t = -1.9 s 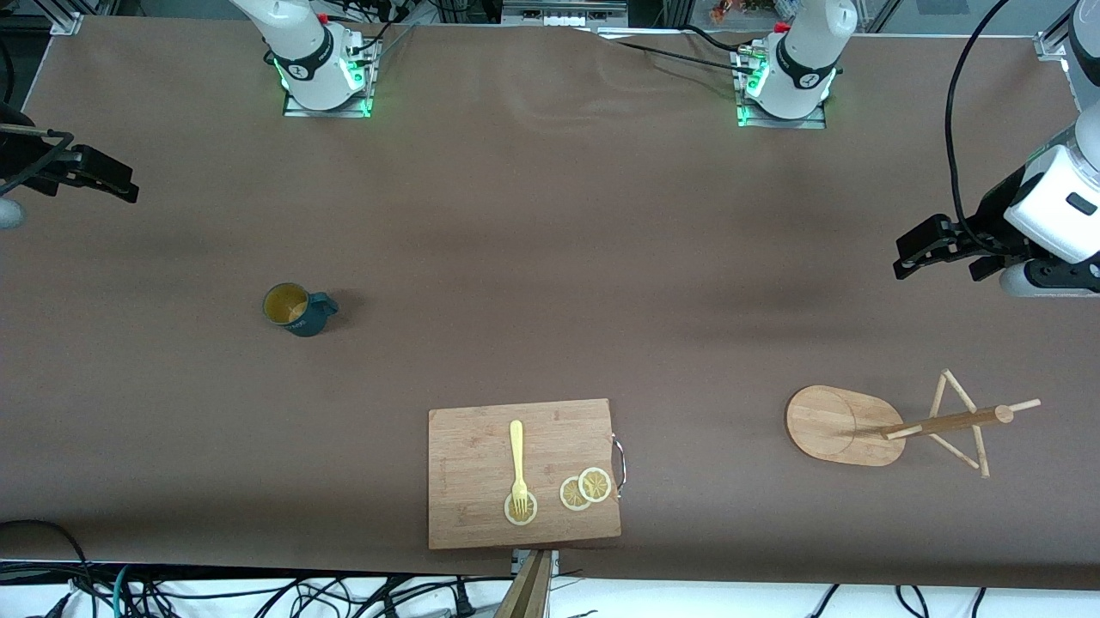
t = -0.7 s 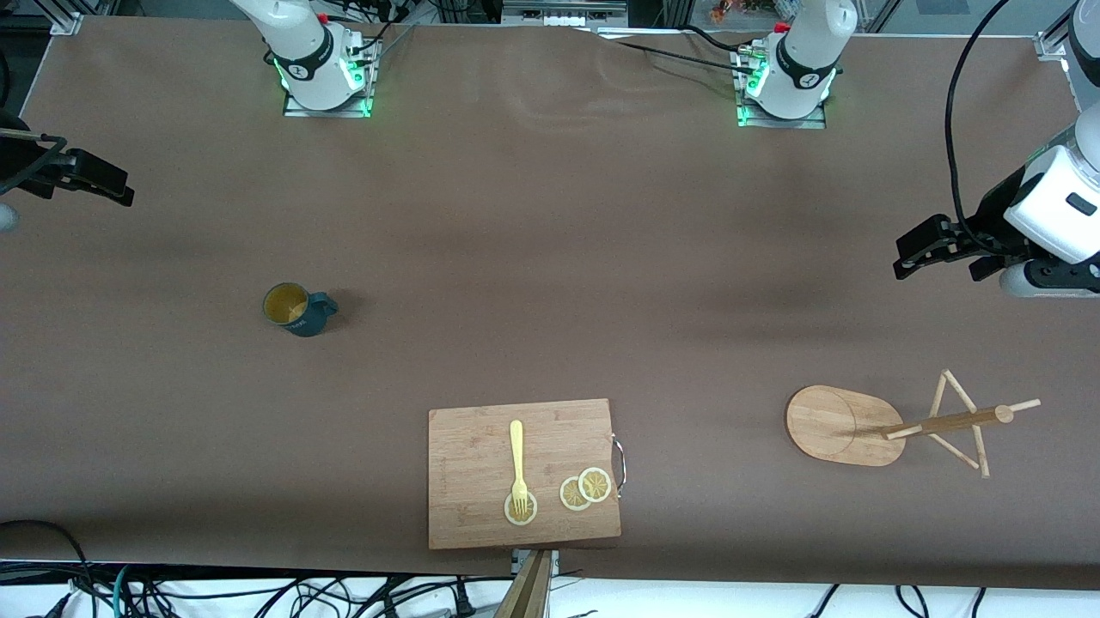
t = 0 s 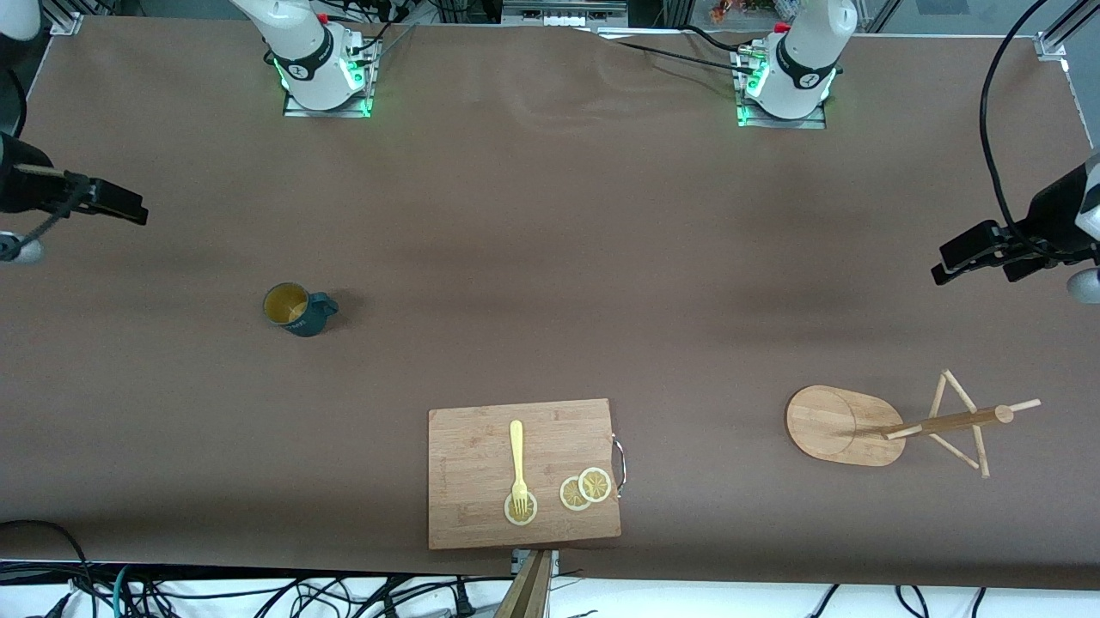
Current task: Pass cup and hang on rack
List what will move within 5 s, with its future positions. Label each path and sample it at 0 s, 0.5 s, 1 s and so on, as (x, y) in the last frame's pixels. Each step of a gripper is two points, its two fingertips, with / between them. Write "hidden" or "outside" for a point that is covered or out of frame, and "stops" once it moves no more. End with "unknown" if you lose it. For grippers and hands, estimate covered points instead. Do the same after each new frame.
teal cup with yellow inside: (299, 311) (299, 311) (299, 311) (299, 311) (299, 311) (299, 311) (320, 313) (391, 306) (511, 284) (605, 266) (612, 264)
robot's left gripper: (937, 277)/(1003, 273) (946, 276)/(1010, 271) (917, 270)/(983, 269) (912, 270)/(978, 269) (906, 276)/(971, 275) (906, 276)/(971, 275) (906, 276)/(970, 275) (906, 276)/(971, 275) (909, 276)/(974, 275) (933, 280)/(996, 276) (950, 285)/(1014, 280)
robot's right gripper: (72, 210)/(141, 217) (96, 237)/(161, 244) (167, 295)/(223, 299) (211, 302)/(261, 302) (234, 303)/(281, 298) (250, 305)/(280, 300) (274, 307)/(276, 306) (366, 315)/(368, 315) (528, 275)/(530, 276) (584, 251)/(586, 252) (592, 250)/(594, 250)

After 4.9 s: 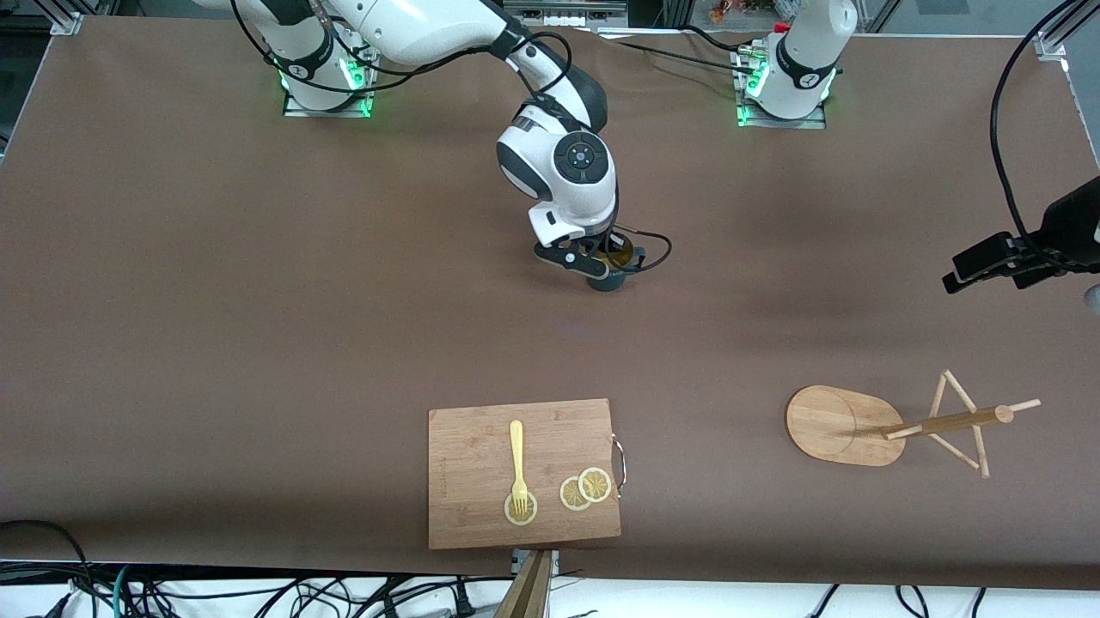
robot's left gripper: (947, 285)/(1011, 280) (950, 275)/(1015, 272) (916, 258)/(980, 257) (851, 246)/(905, 251) (798, 256)/(838, 274) (775, 261)/(797, 294) (727, 247)/(733, 290) (673, 251)/(671, 294) (634, 257)/(629, 299) (627, 268)/(624, 287) (632, 269)/(630, 279)
robot's right gripper: (590, 250)/(592, 251) (575, 249)/(600, 259) (486, 253)/(540, 265) (304, 288)/(368, 283) (102, 273)/(176, 270) (13, 216)/(92, 221) outside/(72, 190) (18, 188)/(92, 193) stops

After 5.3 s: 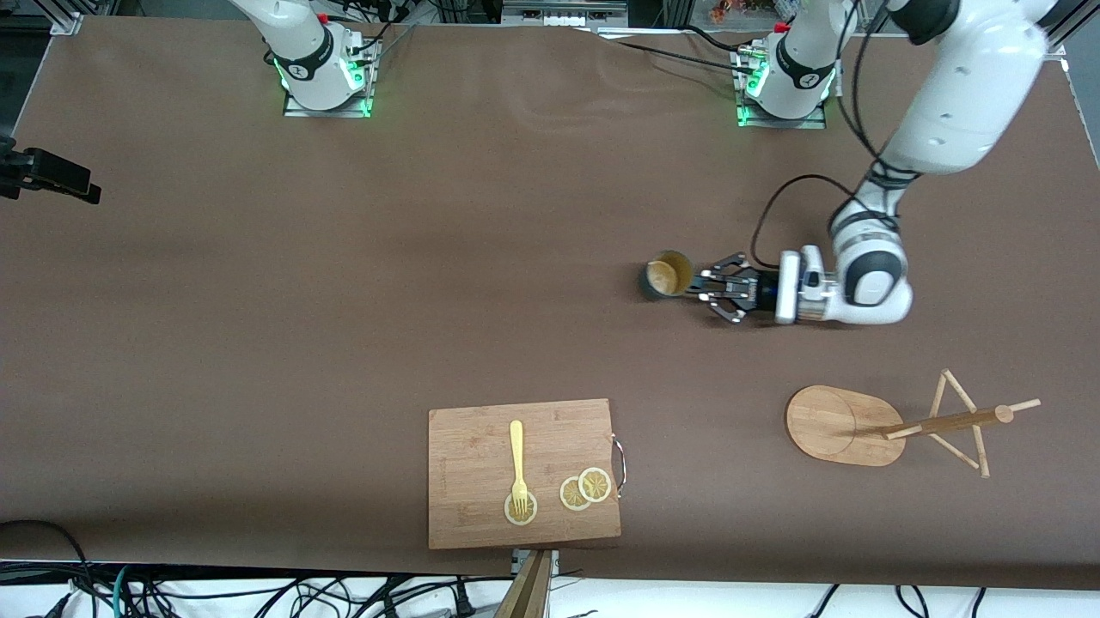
teal cup with yellow inside: (667, 276) (760, 268) (842, 253) (870, 260) (900, 278) (924, 314) (932, 341) (937, 355) (942, 367) (944, 375) (948, 383)
robot's left gripper: (686, 280)/(685, 290) (771, 268)/(769, 279) (862, 252)/(859, 263) (890, 256)/(885, 264) (921, 270)/(914, 276) (944, 300)/(936, 304) (952, 326)/(944, 329) (956, 344)/(948, 346) (962, 352)/(953, 352) (966, 360)/(956, 360) (970, 368)/(961, 368)

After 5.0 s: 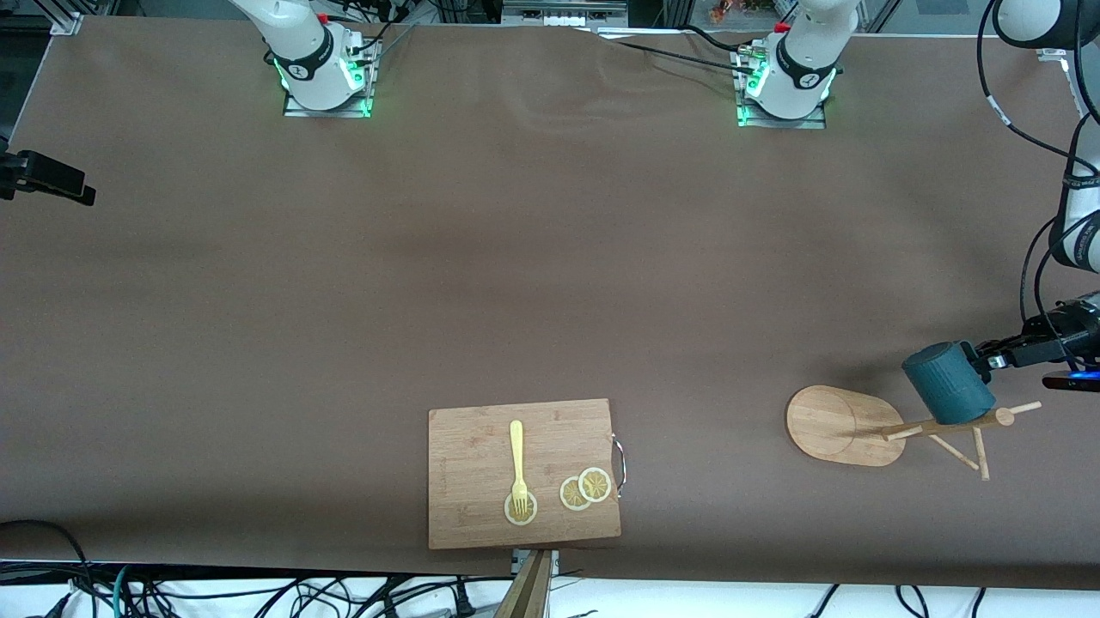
robot's left gripper: (970, 368)/(961, 368) (972, 370)/(961, 369) (999, 372)/(959, 369) (983, 355)/(952, 351) (1022, 300)/(1023, 308) (1071, 219)/outside (1014, 173)/(1079, 199) (948, 148)/(1023, 166) (928, 195)/(998, 207) (921, 212)/(990, 222) (920, 211)/(988, 221)

